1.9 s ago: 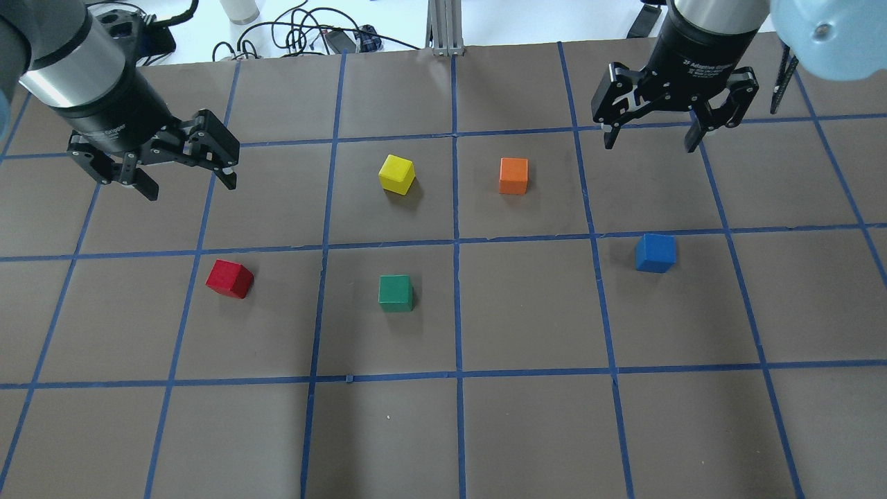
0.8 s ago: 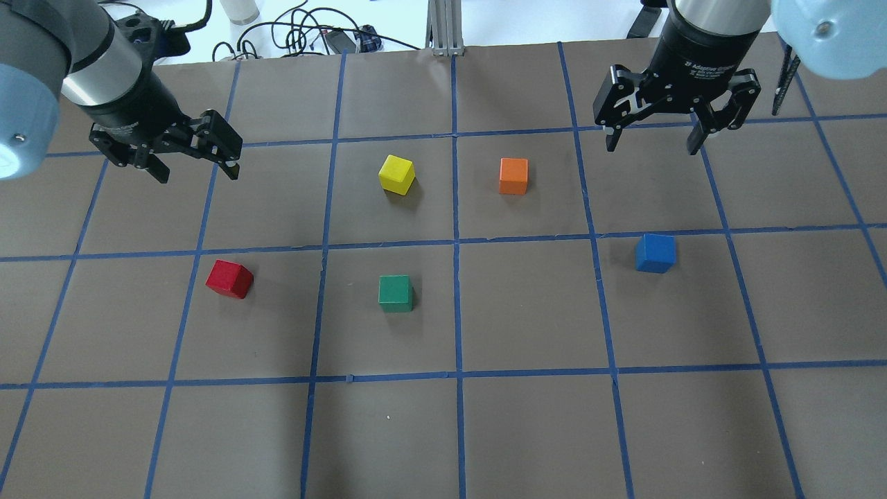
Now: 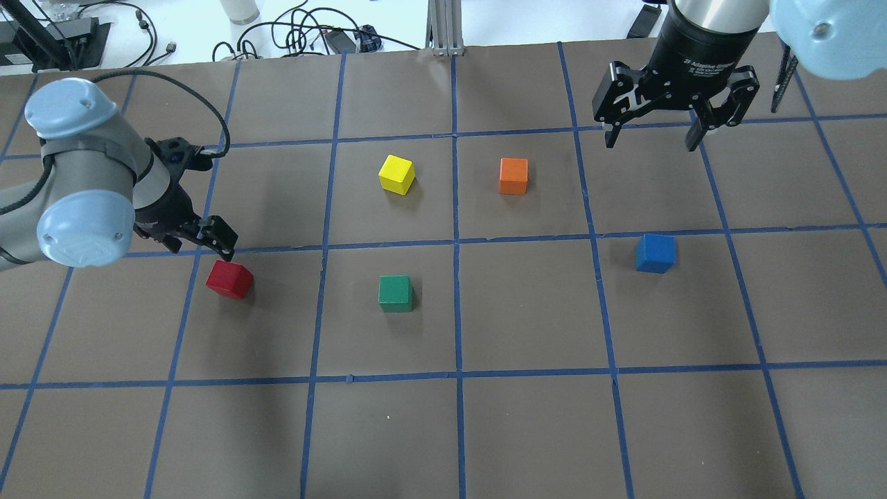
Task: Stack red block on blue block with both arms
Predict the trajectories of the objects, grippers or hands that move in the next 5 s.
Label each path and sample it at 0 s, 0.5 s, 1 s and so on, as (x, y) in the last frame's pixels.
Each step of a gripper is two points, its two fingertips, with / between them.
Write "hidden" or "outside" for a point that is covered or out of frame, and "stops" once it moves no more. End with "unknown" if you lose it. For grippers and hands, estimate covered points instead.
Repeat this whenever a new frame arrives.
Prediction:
red block: (230, 279) (230, 279) (220, 274) (212, 252) (287, 227) (364, 231) (430, 249) (496, 267) (501, 271) stops
robot's left gripper: (180, 249)/(229, 256) (196, 275)/(241, 284) (197, 282)/(229, 290) (191, 262)/(219, 267) (262, 232)/(293, 232) (389, 233)/(422, 230) (454, 252)/(486, 248) (482, 277)/(512, 272) (483, 283)/(518, 278) (449, 253)/(501, 244) (355, 211)/(409, 200)
robot's right gripper: (612, 142)/(685, 145) (612, 142)/(686, 145) (612, 142)/(686, 146) (612, 143)/(685, 146) (613, 145)/(686, 148) (614, 146)/(687, 148) (615, 146)/(689, 148) (615, 145)/(689, 148) (615, 145)/(689, 148) (610, 157)/(683, 160) (558, 204)/(626, 206)

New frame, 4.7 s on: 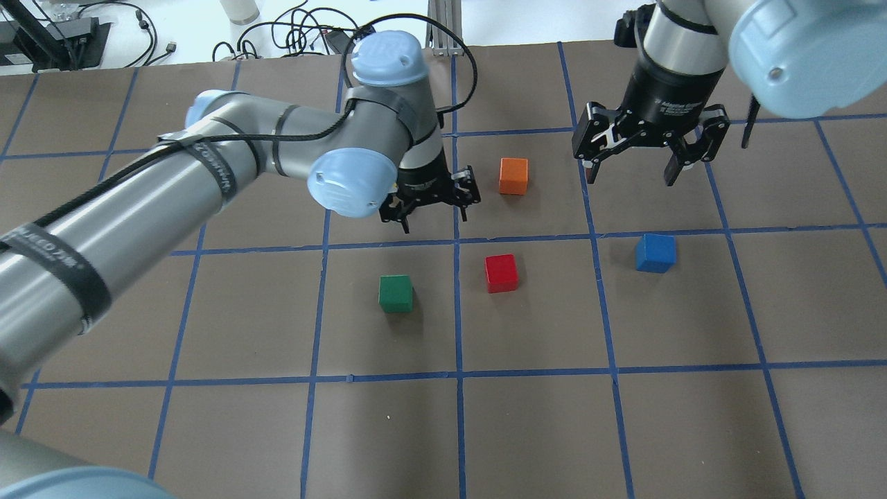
red block: (502, 273) (502, 273) (502, 273) (502, 273) (504, 273) (525, 270) (598, 253) (653, 240) (673, 239) stops
robot's left gripper: (405, 227)/(457, 216) (312, 206)/(369, 197) (230, 202)/(296, 195) (210, 204)/(277, 198) stops
robot's right gripper: (591, 179)/(663, 181) (533, 228)/(596, 231) (497, 265)/(554, 269) (476, 269)/(528, 273) (481, 275)/(529, 274) (509, 276)/(538, 272) (584, 256)/(616, 252) (645, 235)/(679, 235) (657, 239)/(691, 240) (656, 242)/(689, 243) (652, 245)/(688, 246)

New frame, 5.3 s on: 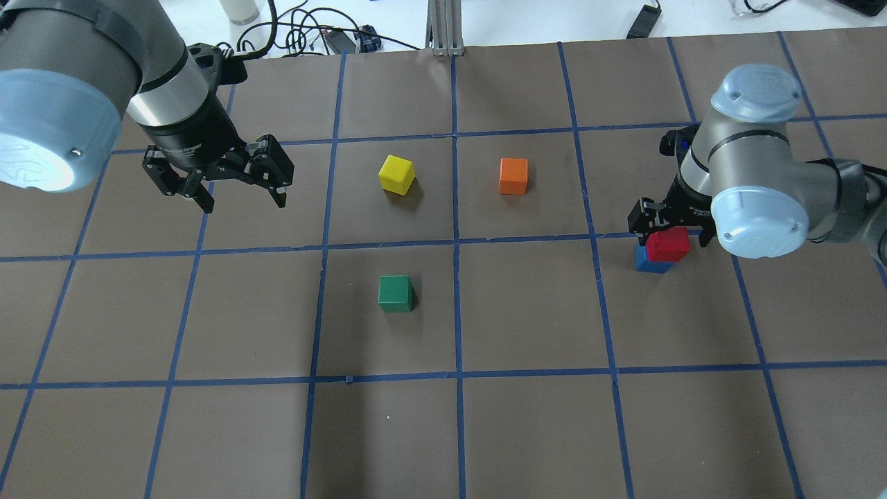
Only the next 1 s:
robot's right gripper: (645, 238)/(700, 240) (662, 197)/(723, 197) (636, 173)/(704, 168)

